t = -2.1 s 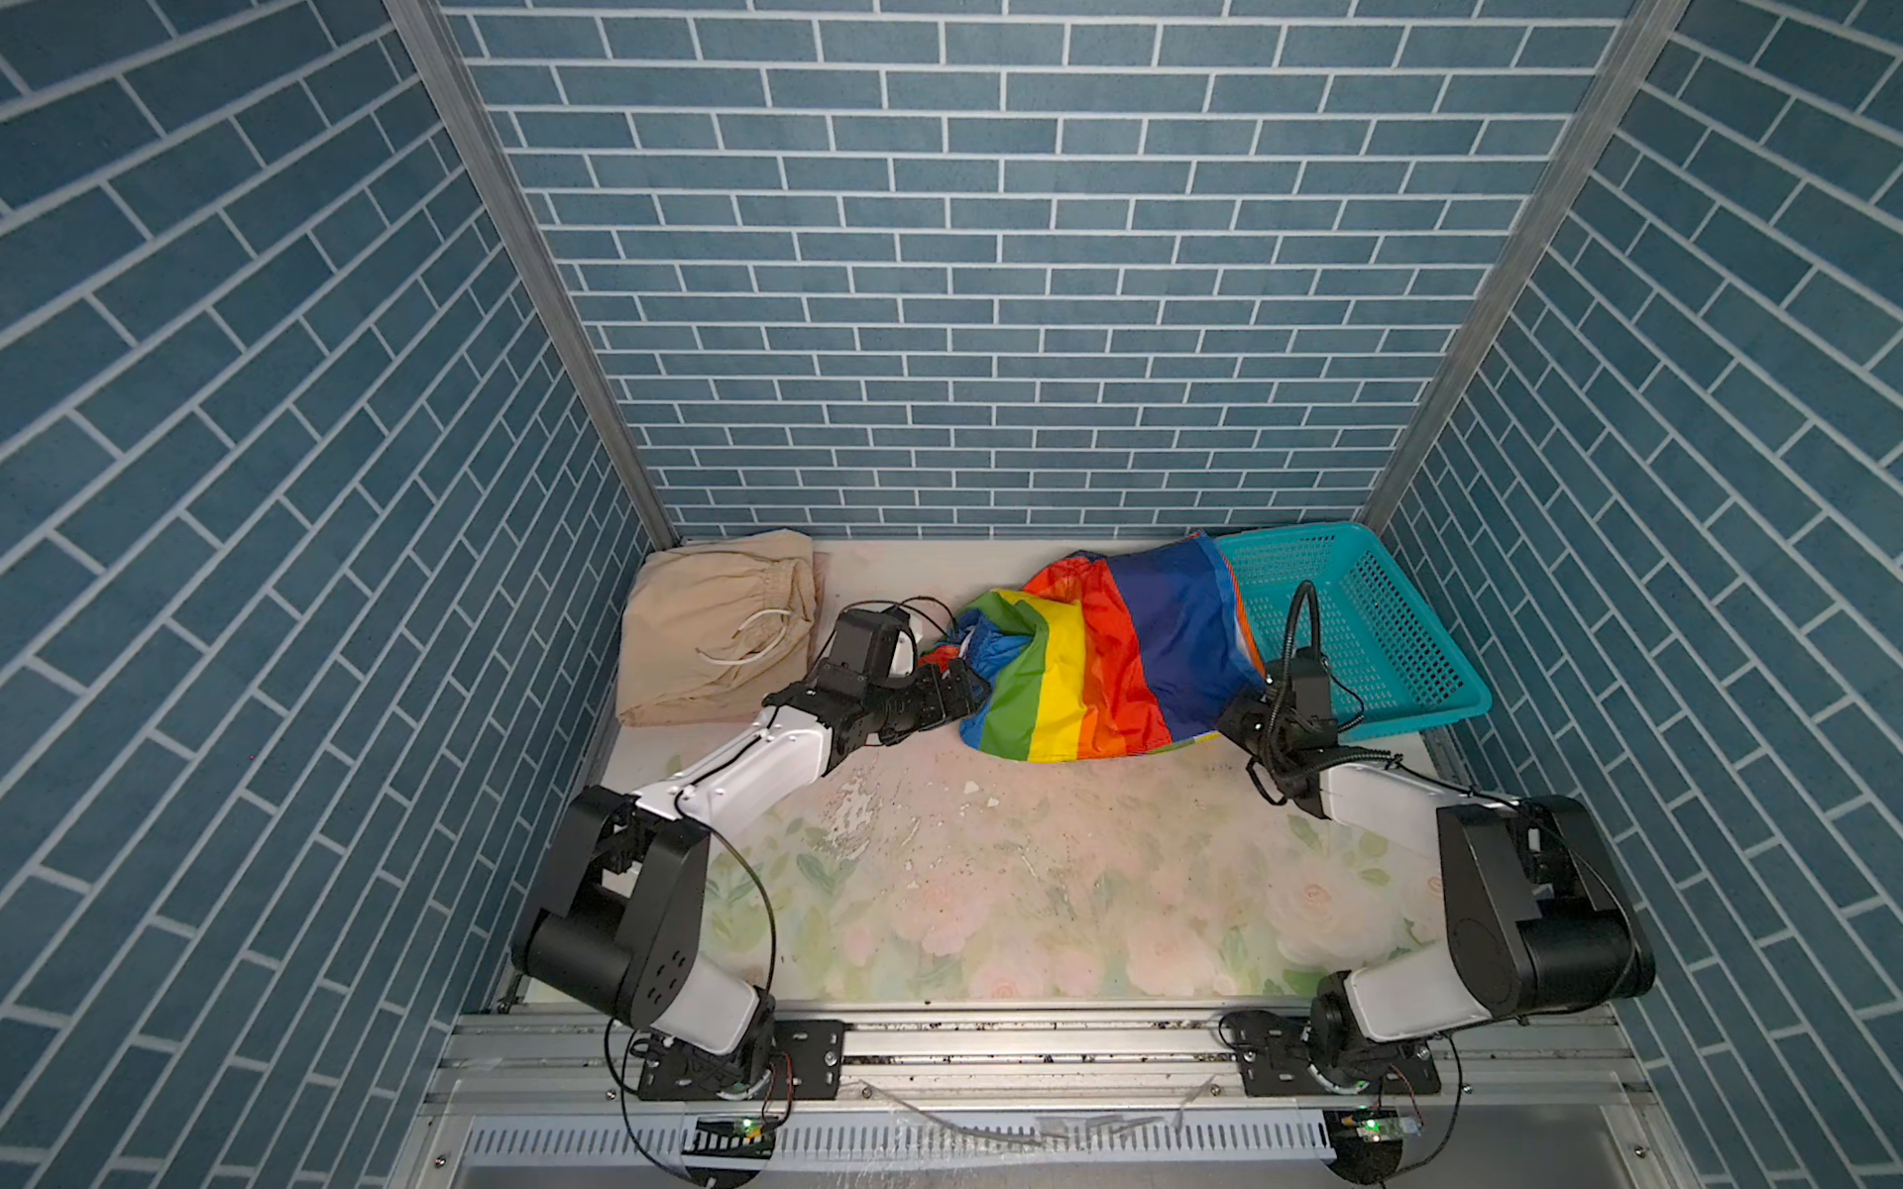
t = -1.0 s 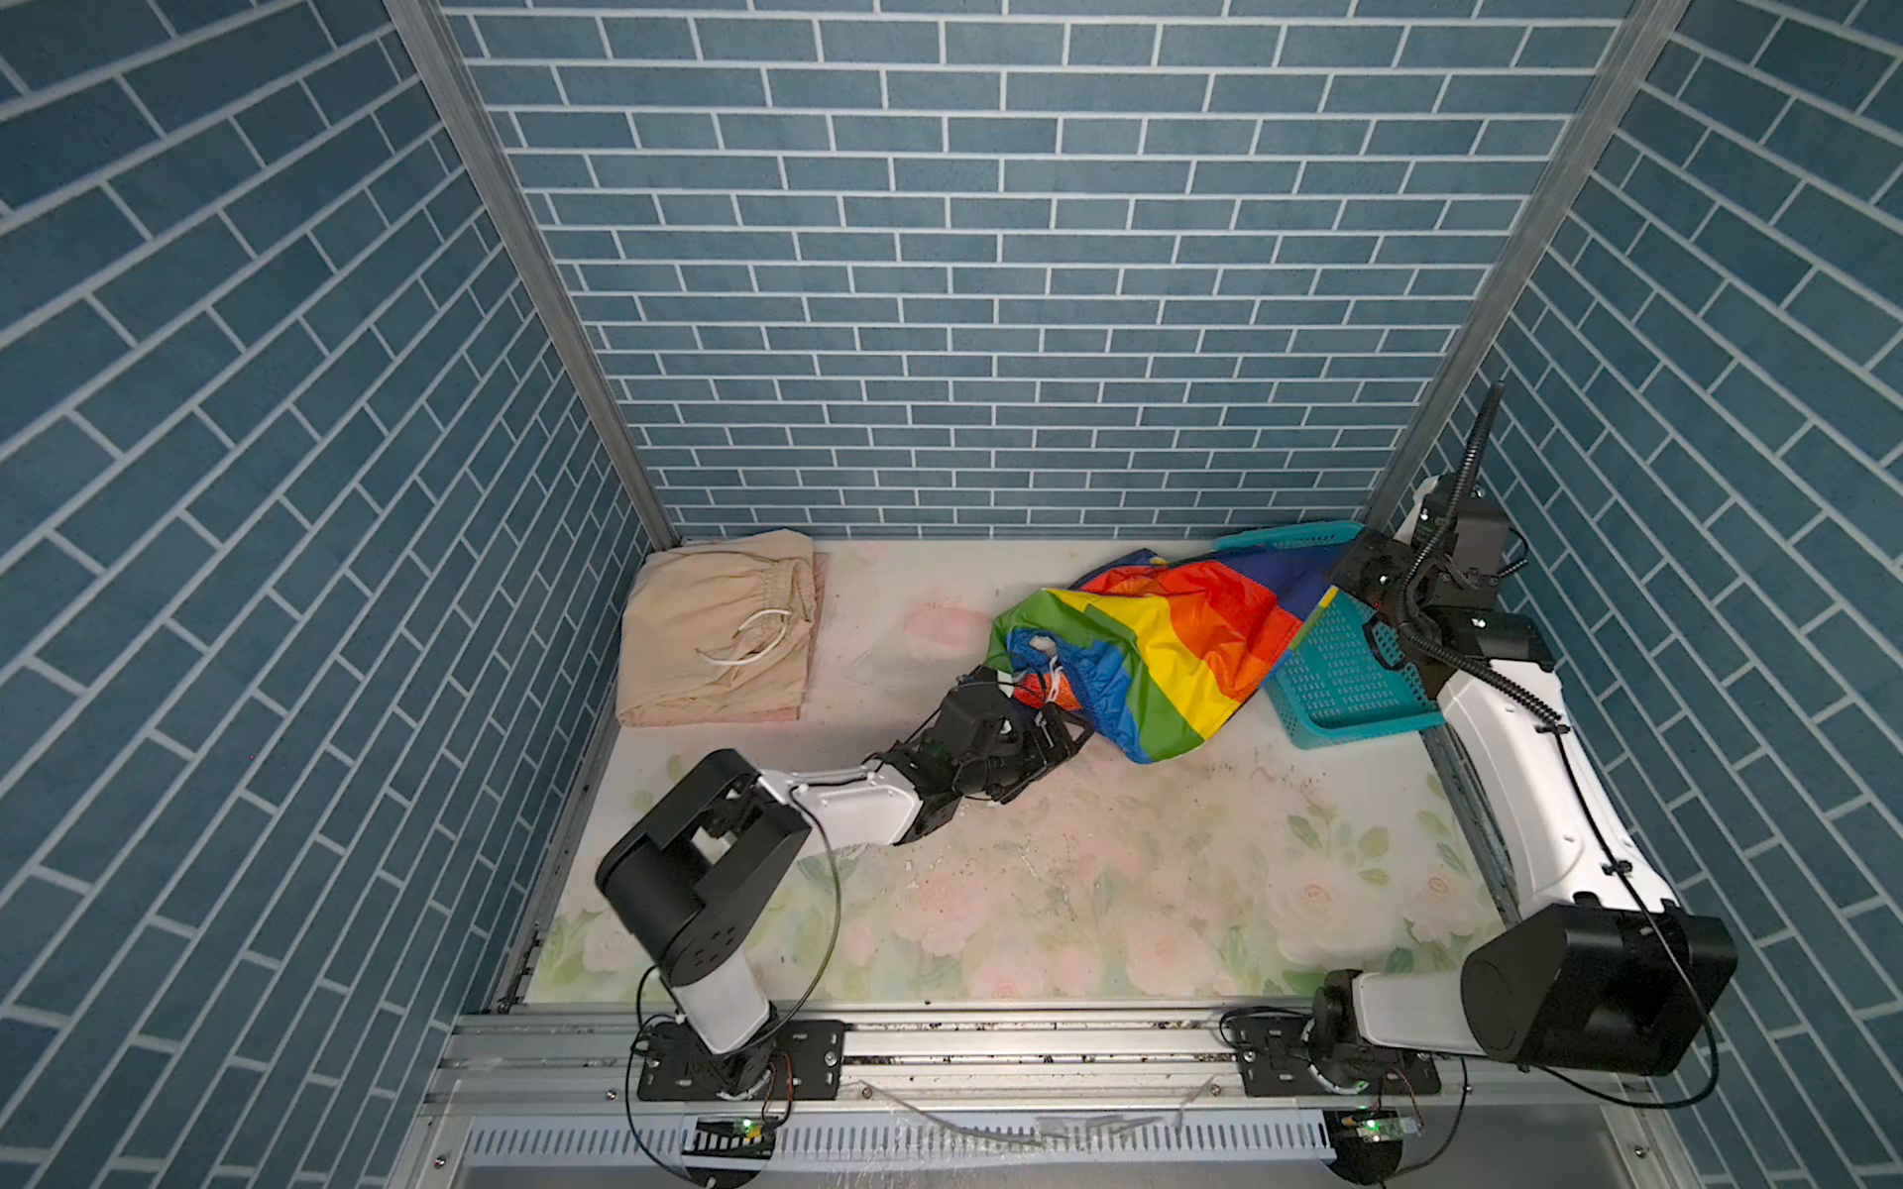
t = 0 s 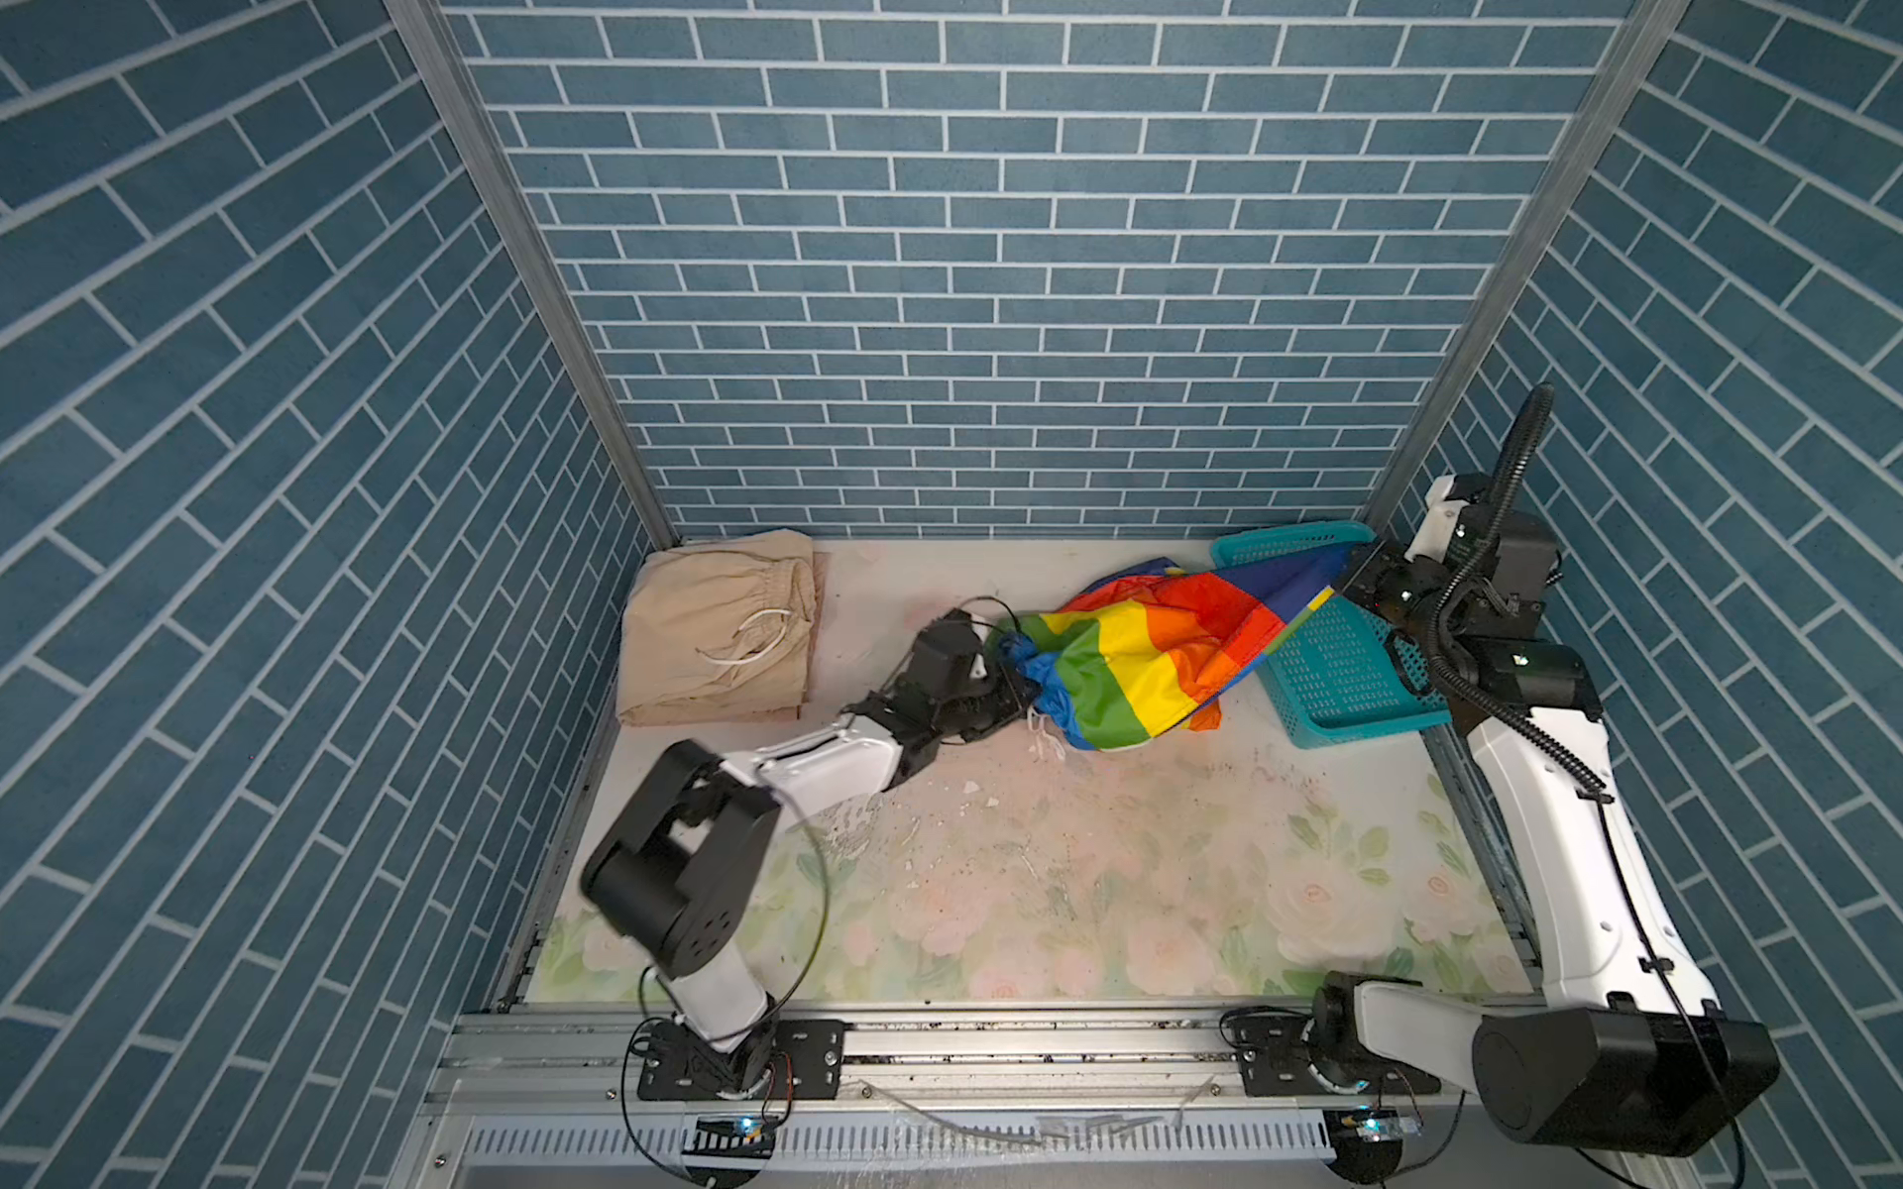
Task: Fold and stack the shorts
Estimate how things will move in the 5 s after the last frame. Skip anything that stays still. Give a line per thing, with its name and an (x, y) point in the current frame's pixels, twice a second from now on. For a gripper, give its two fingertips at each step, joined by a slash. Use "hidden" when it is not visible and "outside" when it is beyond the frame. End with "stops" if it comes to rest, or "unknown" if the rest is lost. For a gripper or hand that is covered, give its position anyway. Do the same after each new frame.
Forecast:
rainbow striped shorts: (1163, 645) (1017, 687) (1031, 689) (1067, 681) (1058, 678) (1051, 674) (1049, 668) (1045, 652) (1040, 636) (1036, 619) (1094, 583)
robot's left gripper: (1035, 689)/(1038, 688) (867, 651)/(869, 650) (883, 683)/(932, 645) (990, 759)/(1015, 706) (1001, 760)/(1010, 707) (955, 739)/(958, 716) (936, 692)/(937, 676) (949, 653)/(957, 630) (928, 567)/(929, 565) (913, 472)/(915, 471) (913, 448)/(916, 448)
robot's right gripper: (1350, 549)/(1352, 550) (1166, 625)/(1168, 626) (1189, 620)/(1191, 621) (1220, 586)/(1221, 587) (1229, 584)/(1230, 586) (1226, 598)/(1228, 599) (1227, 598)/(1229, 599) (1232, 593)/(1234, 593) (1241, 586)/(1243, 587) (1260, 539)/(1262, 540) (1373, 452)/(1375, 452)

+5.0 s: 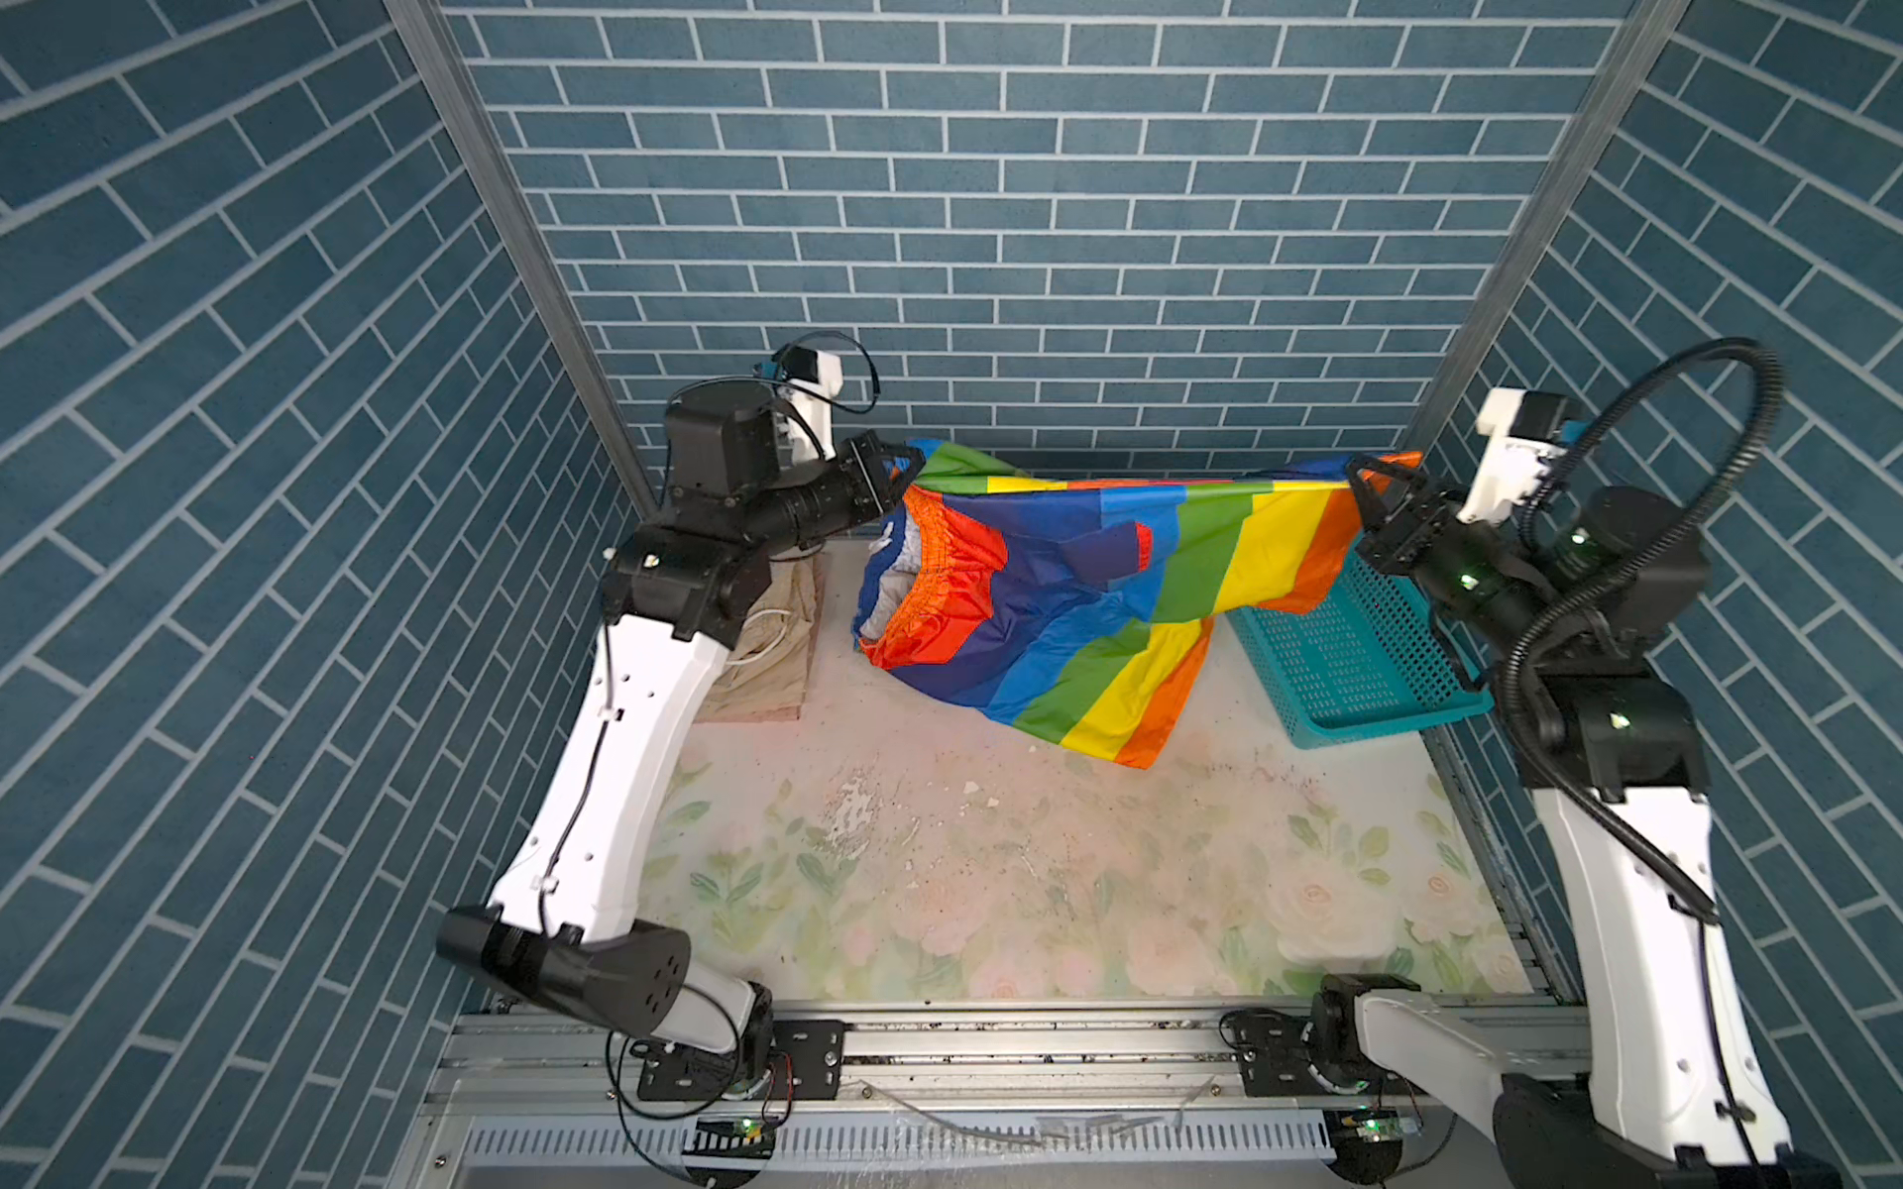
rainbow striped shorts: (1094, 583) (1085, 592) (1034, 740) (1033, 716) (1022, 721) (1010, 727) (1020, 713) (1034, 697) (1026, 716) stops
robot's left gripper: (917, 456)/(919, 455) (806, 406)/(808, 405) (881, 582)/(882, 581) (900, 511)/(901, 510) (862, 630)/(863, 628) (845, 712)/(846, 710) (870, 744)/(871, 743) (876, 681)/(878, 679) (873, 758)/(874, 757) stops
robot's right gripper: (1356, 459)/(1358, 460) (1412, 338)/(1414, 337) (1167, 507)/(1169, 508) (1195, 445)/(1197, 446) (1151, 667)/(1153, 668) (1112, 823)/(1114, 823) (1152, 773)/(1154, 773) (1187, 668)/(1189, 668) (1165, 797)/(1167, 797) (1173, 796)/(1192, 801) (1166, 799)/(1197, 812)

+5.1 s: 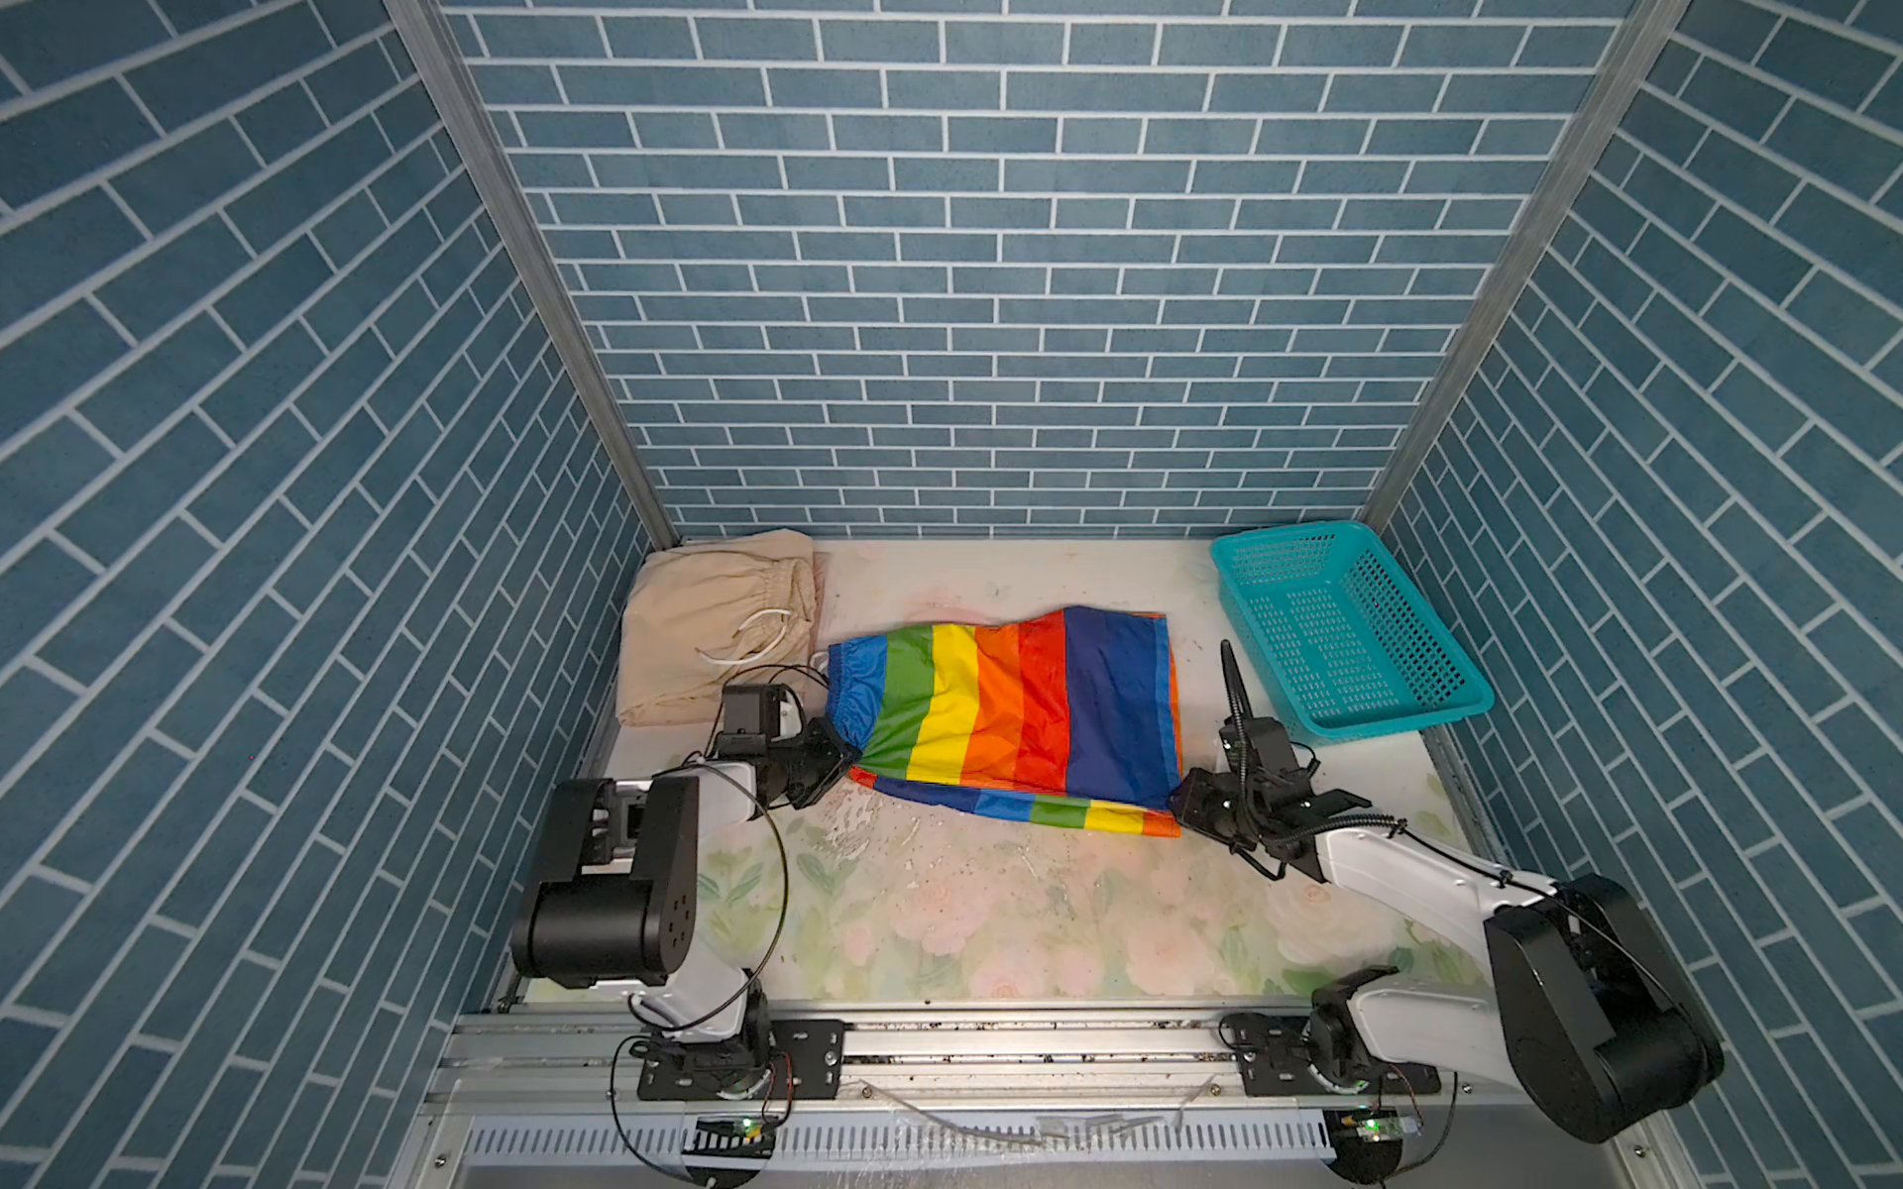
robot's left gripper: (858, 755)/(860, 754) (863, 756)/(864, 754) (880, 759)/(881, 757) (862, 732)/(864, 731) (863, 766)/(864, 764) (868, 769)/(870, 767) (865, 790)/(890, 762) (862, 703)/(917, 669) (915, 680)/(964, 644) (876, 697)/(922, 657) (878, 704)/(923, 667)
robot's right gripper: (1168, 800)/(1187, 808) (1169, 768)/(1171, 769) (1183, 699)/(1185, 700) (1197, 757)/(1199, 758) (1184, 796)/(1186, 797) (1194, 741)/(1196, 742) (1191, 781)/(1201, 785) (1146, 680)/(1195, 697) (1013, 619)/(1040, 648) (964, 617)/(989, 646) (1031, 590)/(1053, 620)

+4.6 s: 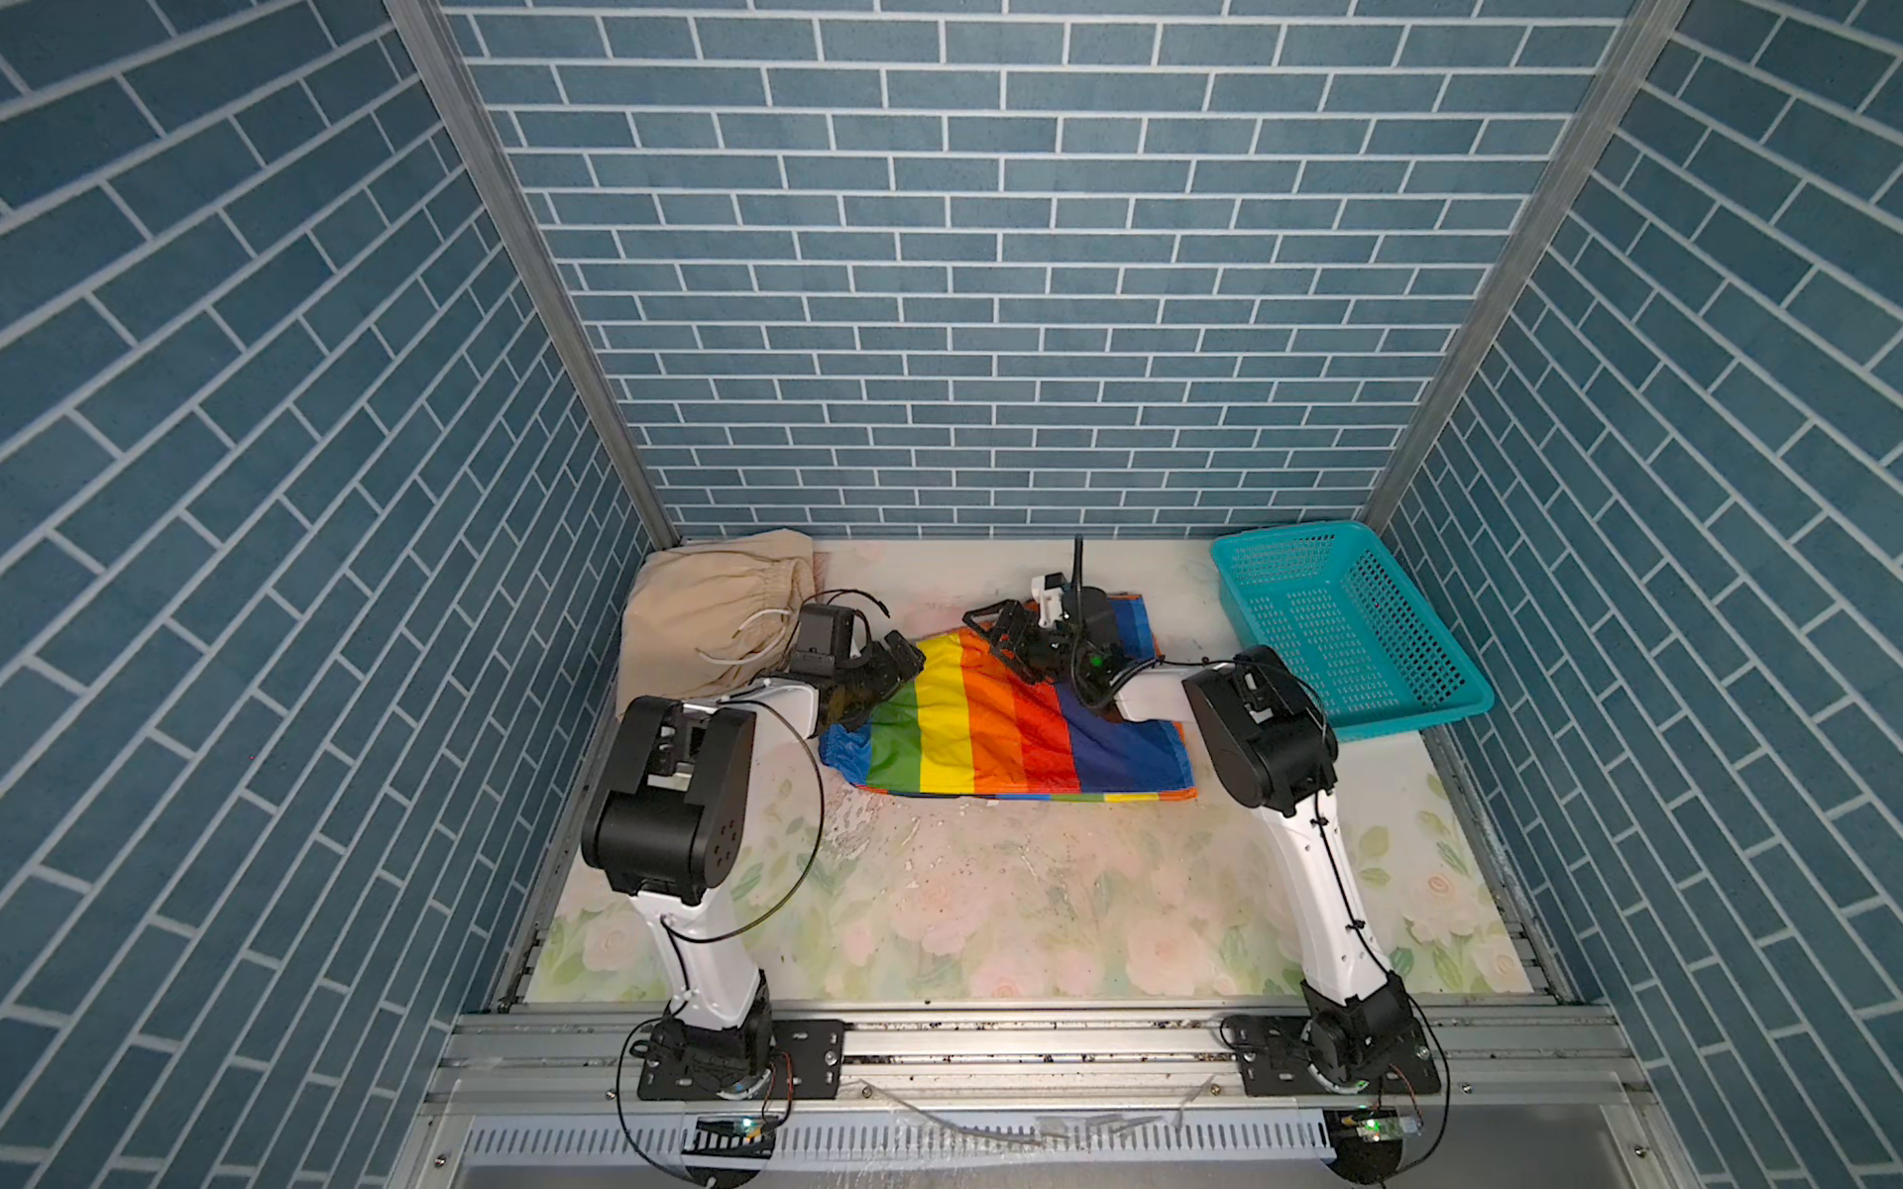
robot's left gripper: (877, 698)/(922, 658) (878, 704)/(923, 667) (880, 704)/(925, 668) (882, 707)/(923, 667) (872, 785)/(914, 742) (867, 773)/(917, 736) (899, 700)/(938, 655) (877, 688)/(916, 643) (877, 689)/(914, 645) (855, 646)/(913, 618) (819, 754)/(876, 728)
robot's right gripper: (966, 616)/(991, 645) (1046, 585)/(1068, 615) (1056, 583)/(1086, 612) (977, 704)/(1009, 726) (1012, 728)/(1043, 751) (1097, 716)/(1130, 743) (996, 669)/(1034, 686) (936, 657)/(970, 684) (966, 640)/(996, 671) (1036, 630)/(1073, 654) (1049, 690)/(1094, 704)

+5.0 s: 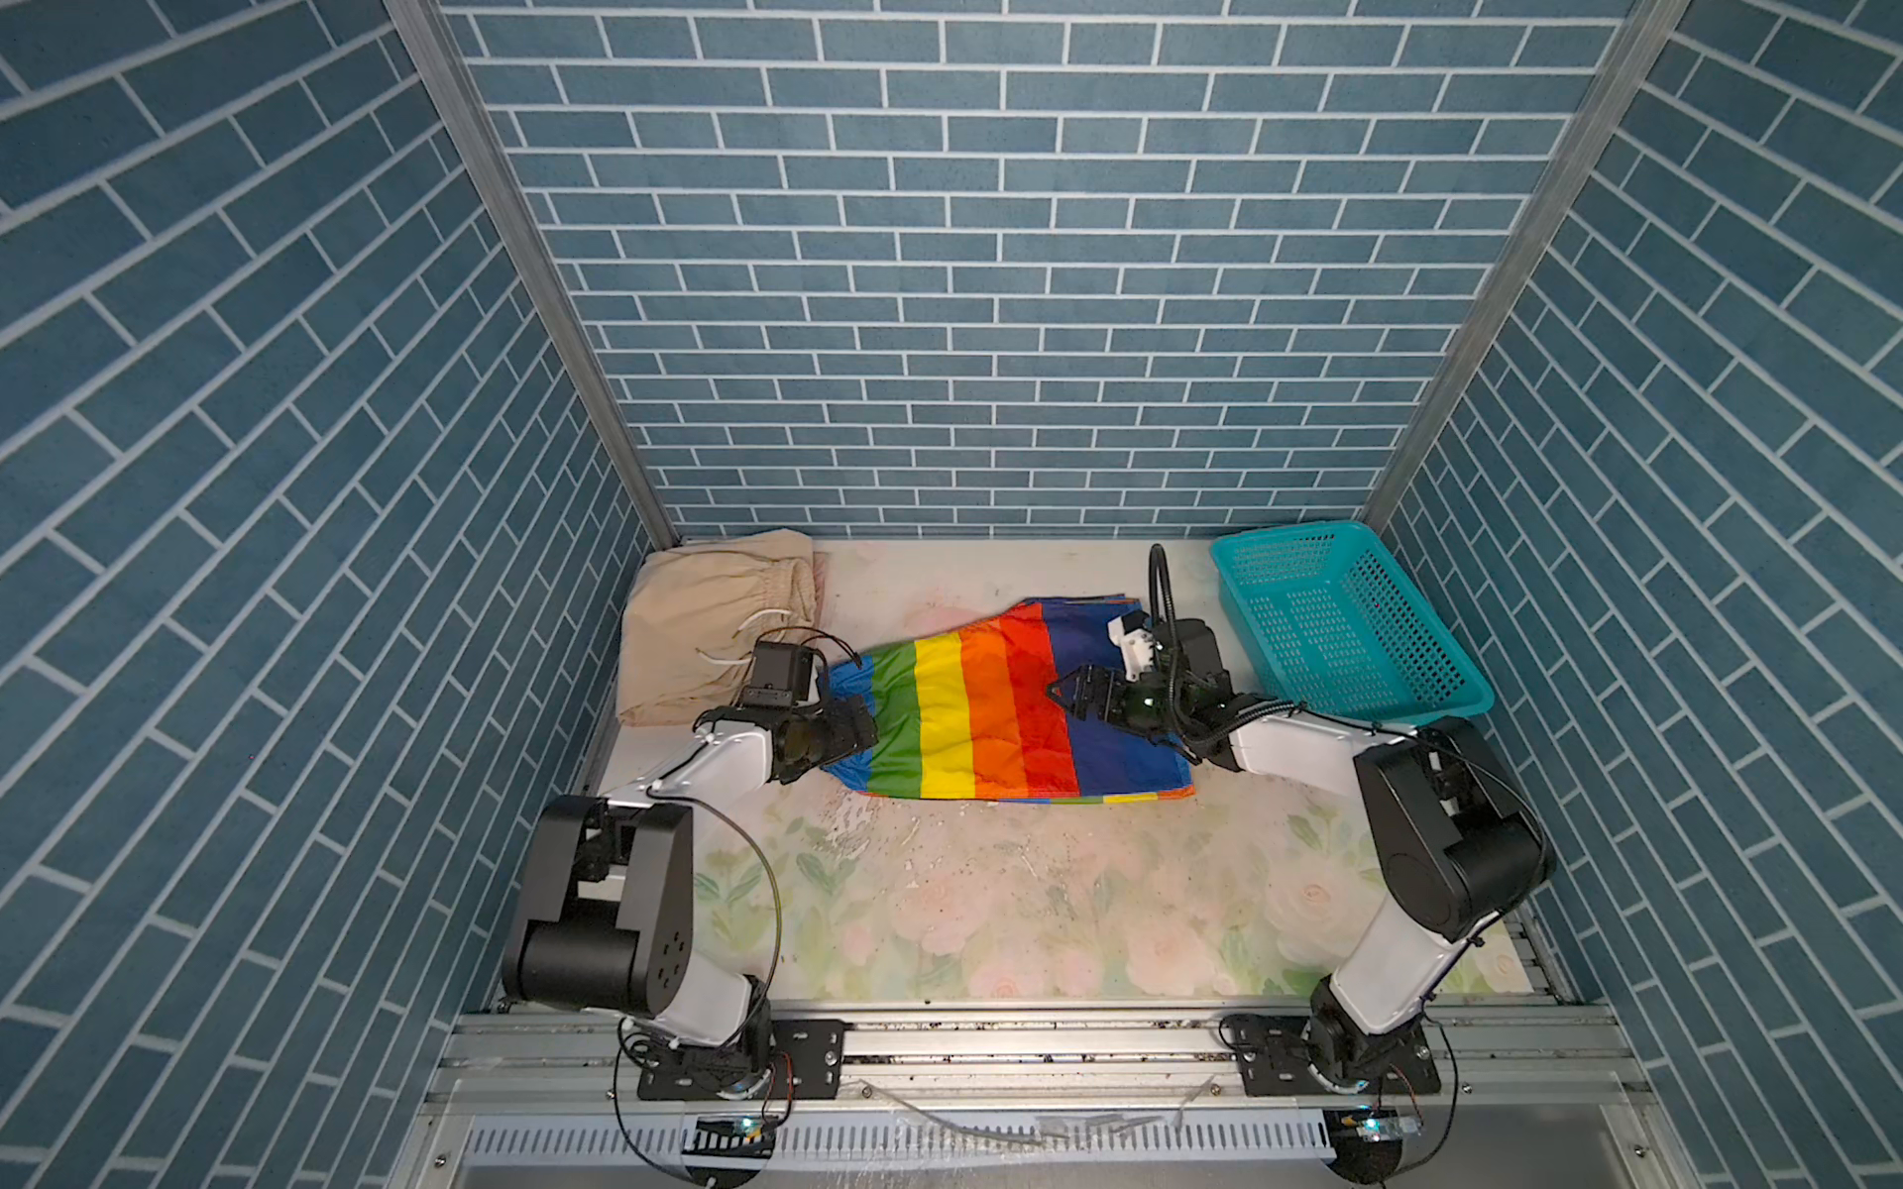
robot's left gripper: (819, 754)/(876, 728) (816, 749)/(872, 726) (841, 732)/(865, 723) (867, 731)/(870, 730) (876, 710)/(880, 709) (875, 715)/(880, 715) (878, 697)/(882, 697) (888, 678)/(892, 679) (910, 688)/(915, 688) (905, 683)/(909, 683) (887, 662)/(890, 663)
robot's right gripper: (1049, 690)/(1094, 704) (1066, 718)/(1111, 733) (1075, 724)/(1121, 740) (1079, 717)/(1124, 734) (1021, 744)/(1065, 762) (957, 775)/(999, 796) (980, 702)/(1024, 726) (967, 587)/(1008, 620) (941, 593)/(976, 629) (992, 581)/(1031, 618) (1093, 681)/(1151, 700)

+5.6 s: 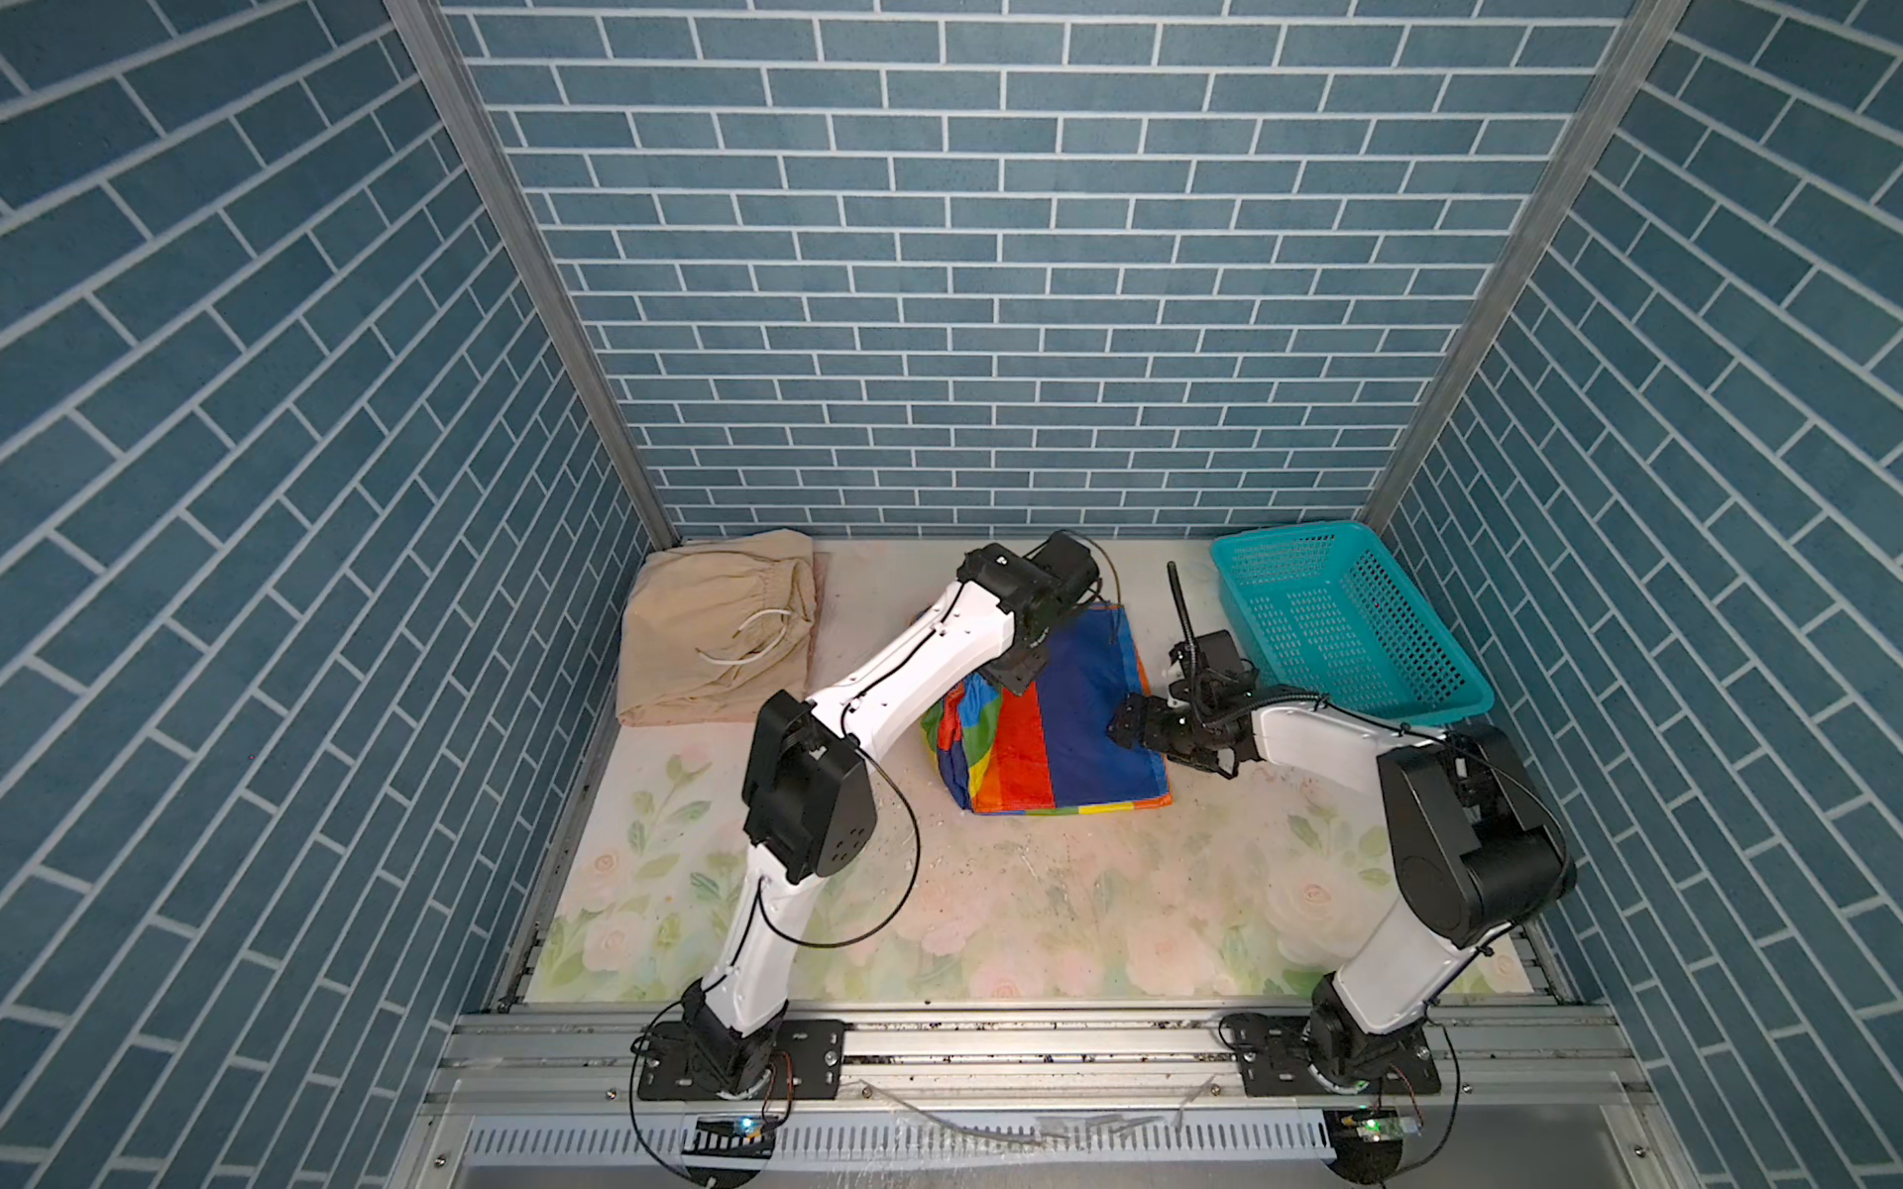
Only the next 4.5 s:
robot's left gripper: (985, 664)/(989, 666) (1043, 680)/(1047, 682) (1082, 693)/(1086, 694) (1105, 686)/(1110, 688) (1085, 657)/(1150, 665) (979, 632)/(1038, 622) (972, 684)/(1022, 660) (1008, 651)/(1054, 625) (1001, 657)/(1046, 631) (1004, 606)/(1042, 578)
robot's right gripper: (1109, 731)/(1168, 749) (1106, 729)/(1159, 749) (1104, 726)/(1154, 747) (1103, 725)/(1151, 747) (1130, 735)/(1184, 757) (1112, 707)/(1176, 715) (1079, 729)/(1146, 720) (1115, 758)/(1183, 751) (1135, 750)/(1203, 749) (1094, 644)/(1142, 669)

